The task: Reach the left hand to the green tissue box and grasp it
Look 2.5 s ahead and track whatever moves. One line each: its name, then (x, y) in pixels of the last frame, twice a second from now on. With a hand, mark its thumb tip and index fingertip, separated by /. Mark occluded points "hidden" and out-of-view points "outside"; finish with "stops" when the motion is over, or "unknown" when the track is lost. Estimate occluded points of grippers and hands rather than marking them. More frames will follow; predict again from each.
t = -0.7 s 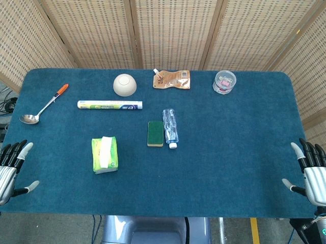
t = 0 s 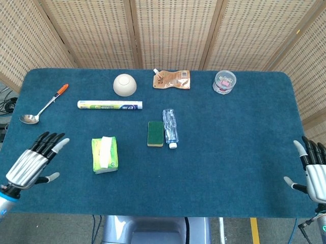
left hand: (59, 174)/(69, 139) (80, 164)/(99, 147) (93, 164)/(111, 151) (102, 165)/(118, 154) (109, 158)/(117, 151) (108, 145)/(114, 137)
right hand: (285, 177)/(294, 141) (287, 176)/(297, 140) (288, 176)/(299, 140) (289, 176)/(301, 139) stops

